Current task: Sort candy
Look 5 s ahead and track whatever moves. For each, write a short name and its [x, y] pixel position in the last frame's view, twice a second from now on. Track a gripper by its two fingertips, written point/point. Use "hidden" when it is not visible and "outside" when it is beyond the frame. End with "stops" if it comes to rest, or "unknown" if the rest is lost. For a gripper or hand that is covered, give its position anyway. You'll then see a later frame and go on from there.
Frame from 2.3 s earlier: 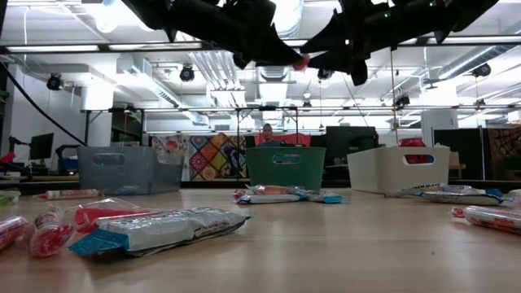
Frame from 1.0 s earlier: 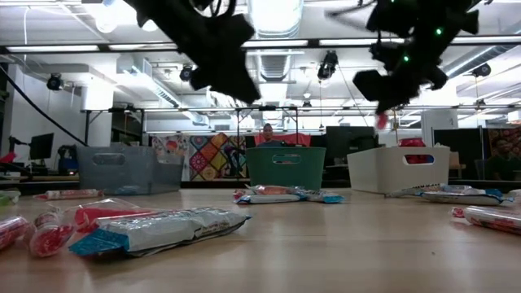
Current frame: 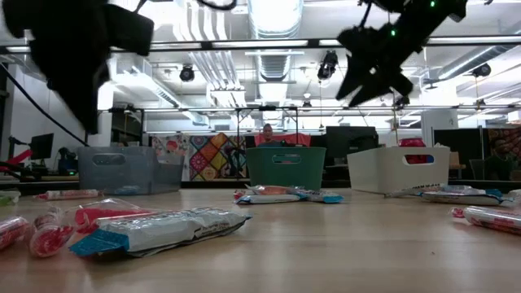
green wrapped candy: [7, 198] [7, 198] [7, 198] [7, 198] [7, 198] [7, 198] [7, 198] [7, 197] [7, 196] [56, 147] [138, 66]
robot's left gripper: [92, 129]/[89, 127] [9, 145]/[5, 145] outside [7, 164]/[7, 162] [10, 161]/[12, 156] outside outside outside outside [28, 163]/[28, 163] [124, 56]/[124, 56]

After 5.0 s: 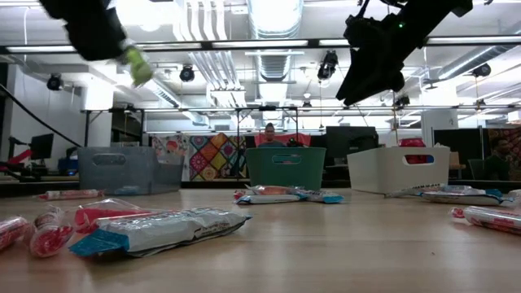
green wrapped candy: [138, 66] [175, 62] [213, 57] [245, 61] [270, 78] [280, 84] [287, 88] [292, 91] [293, 96] [294, 98] [298, 92]
robot's left gripper: [124, 56]/[124, 56] [198, 53]/[198, 53] [219, 55]/[219, 55] [229, 56]/[229, 56] [261, 76]/[261, 76] [279, 81]/[279, 81] [287, 88]/[287, 88] [283, 94]/[283, 94] [274, 109]/[274, 109] [286, 88]/[286, 88] [287, 85]/[287, 85]
robot's right gripper: [339, 96]/[345, 101] [337, 94]/[339, 95] [326, 83]/[326, 82] [318, 81]/[319, 80] [297, 72]/[297, 72] [296, 74]/[294, 75] [296, 85]/[292, 86] [297, 87]/[295, 87] [301, 80]/[295, 81] [300, 83]/[293, 84] [296, 105]/[289, 105]

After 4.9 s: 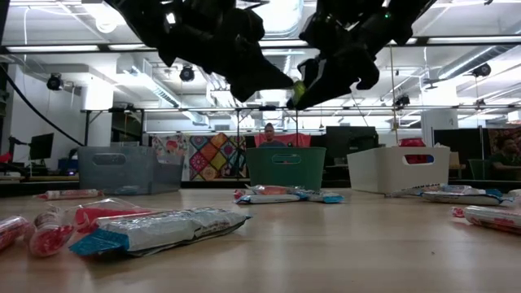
green wrapped candy: [298, 91] [297, 94] [306, 103] [360, 123] [382, 133] hidden hidden hidden hidden hidden hidden
robot's left gripper: [288, 83]/[288, 83] [286, 88]/[286, 88] [269, 107]/[269, 105] [240, 113]/[241, 112] [240, 113]/[241, 113] [236, 87]/[236, 87] [215, 49]/[215, 46] [208, 64]/[207, 61] [172, 70]/[170, 65] [151, 79]/[149, 75] [157, 17]/[155, 13]
robot's right gripper: [296, 105]/[288, 105] [298, 106]/[296, 106] [308, 114]/[307, 114] [368, 126]/[368, 126] [387, 136]/[388, 136] [372, 138]/[380, 135] [327, 119]/[334, 124] [337, 111]/[343, 120] [400, 107]/[407, 119] [461, 146]/[469, 148] [476, 194]/[483, 192]

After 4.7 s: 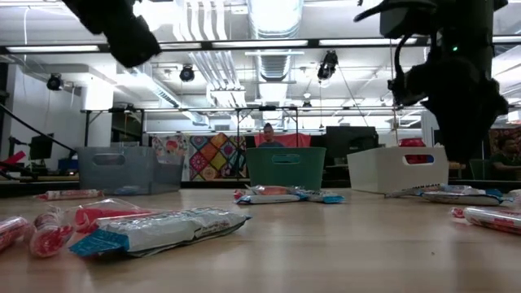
silver and blue snack bar: [464, 198] [471, 192] [443, 178] [398, 141] [342, 91] [286, 40] [231, 47] [175, 92] [131, 129] hidden hidden
orange wrapped candy: [446, 191] [438, 191] [434, 193] [432, 194] [431, 194] stops
robot's left gripper: [157, 50]/[154, 46] [154, 7]/[152, 2] [166, 15]/[164, 11] [209, 26]/[208, 20] [238, 18]/outside outside [262, 5]/[262, 3] [153, 99]/[154, 99] [146, 124]/[148, 126] [177, 106]/[179, 104] [188, 71]/[187, 65]
robot's right gripper: [454, 160]/[463, 162] [485, 211]/[489, 206] [460, 196]/[460, 196] [308, 86]/[309, 87] [260, 19]/[261, 20] [259, 27]/[260, 28] [261, 29]/[267, 36] [274, 35]/[287, 51] [284, 56]/[298, 73] [358, 119]/[380, 132] [431, 177]/[452, 172]

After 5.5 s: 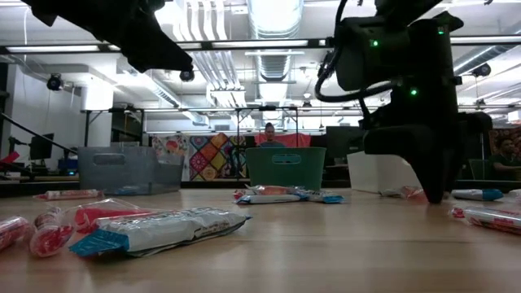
orange wrapped candy: [423, 195] [365, 103] [307, 79] [332, 110] hidden hidden hidden hidden hidden hidden hidden
red and white candy roll: [71, 195] [71, 195] [71, 195] [71, 195] [71, 195] [71, 195] [71, 195] [71, 195] [73, 195] [77, 195] [100, 170]
robot's left gripper: [190, 68]/[190, 63] [178, 73]/[175, 66] [172, 76]/[165, 69] [185, 71]/[182, 66] [188, 78]/[187, 73] [166, 102]/[166, 96] [66, 141]/[69, 138] [70, 159]/[75, 159] [62, 191]/[67, 196] [64, 195]/[67, 198] [63, 187]/[63, 187]
robot's right gripper: [439, 206]/[445, 203] [380, 106]/[380, 106] [310, 83]/[310, 83] [378, 127]/[378, 127] [400, 144]/[404, 142] [390, 142]/[396, 141] [367, 132]/[373, 132] stops

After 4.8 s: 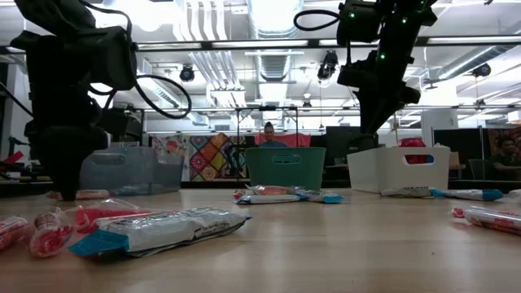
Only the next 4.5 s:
red and white candy roll: [80, 195] [140, 121] [197, 68] [219, 53] [221, 56] [231, 68] [274, 116] hidden hidden hidden
robot's left gripper: [64, 194]/[65, 195] [117, 134]/[117, 133] [207, 58]/[207, 58] [212, 63]/[213, 62] [217, 65]/[218, 65] [215, 63]/[217, 61] [198, 77]/[198, 74] [189, 91]/[190, 90] [182, 103]/[183, 100] [133, 122]/[131, 115]
robot's right gripper: [364, 130]/[370, 130] [340, 118]/[345, 120] [253, 35]/[255, 41] [231, 38]/[236, 49] [211, 36]/[215, 43] [220, 53]/[221, 55] [286, 131]/[288, 132] [297, 141]/[303, 141] [290, 128]/[296, 131] [311, 102]/[314, 111]

